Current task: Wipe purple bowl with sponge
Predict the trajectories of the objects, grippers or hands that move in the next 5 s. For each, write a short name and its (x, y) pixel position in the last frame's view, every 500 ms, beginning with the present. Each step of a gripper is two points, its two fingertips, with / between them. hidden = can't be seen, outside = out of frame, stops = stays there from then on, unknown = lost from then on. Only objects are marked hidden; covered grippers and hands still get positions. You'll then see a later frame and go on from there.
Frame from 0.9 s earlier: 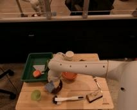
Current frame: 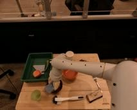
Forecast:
robot's right gripper: (52, 86)/(50, 85) (53, 86)/(52, 85) (53, 84)/(52, 83) (51, 85)/(49, 84) (52, 86)/(51, 85) (53, 84)/(52, 83) (49, 84)/(48, 83) (51, 86)/(50, 85) (54, 85)/(53, 84) (52, 84)/(51, 83) (50, 87)/(49, 86)

